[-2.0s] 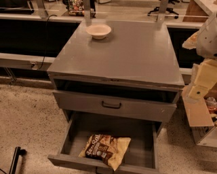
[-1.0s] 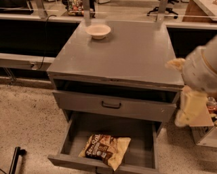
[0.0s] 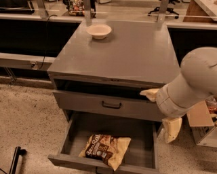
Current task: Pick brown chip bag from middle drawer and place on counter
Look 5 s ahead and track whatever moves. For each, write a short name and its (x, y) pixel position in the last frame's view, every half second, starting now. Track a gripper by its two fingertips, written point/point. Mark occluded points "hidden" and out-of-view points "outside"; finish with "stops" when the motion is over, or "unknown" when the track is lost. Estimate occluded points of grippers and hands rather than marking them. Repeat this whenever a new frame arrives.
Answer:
brown chip bag: (106, 150) (106, 150) (106, 150) (106, 150) (106, 150) (106, 150) (106, 150) (106, 150) (103, 149) (102, 145) (104, 138)
robot gripper: (140, 93)/(168, 142) (139, 95)/(169, 143) (130, 110)/(165, 155) (123, 121)/(155, 164) (117, 126)/(147, 164) (112, 126)/(141, 160) (110, 128)/(136, 157) (107, 133)/(129, 158) (107, 142)/(121, 156) (109, 141)/(116, 148) (108, 133)/(113, 138)

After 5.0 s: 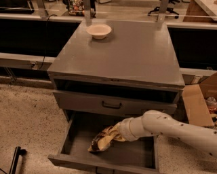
brown chip bag: (104, 138) (108, 129) (118, 116) (127, 103) (128, 84) (129, 65) (132, 42) (131, 33) (130, 31) (129, 33) (130, 34)
robot gripper: (108, 133)/(113, 138) (113, 120)/(119, 126) (126, 102)/(132, 110) (136, 82)/(140, 90) (136, 60)/(140, 68) (138, 38)/(141, 46) (140, 14)/(143, 24) (139, 7)/(142, 15) (136, 6)/(139, 14) (133, 9)/(137, 16) (133, 10)/(138, 21)

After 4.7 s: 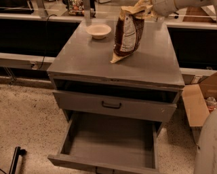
brown chip bag: (129, 33) (130, 34) (131, 34) (135, 37) (142, 43) (155, 46) (151, 45) (144, 43) (143, 42) (146, 42) (161, 43)
robot gripper: (132, 10)/(136, 17) (133, 9)/(139, 24) (134, 8)/(142, 30) (139, 6)/(150, 36) (153, 0)/(166, 40) (166, 1)/(180, 44) (154, 0)/(173, 43) (133, 2)/(163, 41) (128, 7)/(166, 40) (136, 7)/(176, 38) (150, 3)/(188, 35)

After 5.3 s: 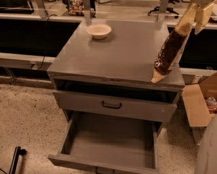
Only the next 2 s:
brown chip bag: (173, 46) (171, 46) (165, 44) (153, 43) (144, 42)
robot gripper: (161, 0)/(196, 34) (157, 0)/(192, 33) (146, 0)/(181, 29) (127, 0)/(157, 28) (117, 0)/(145, 28)

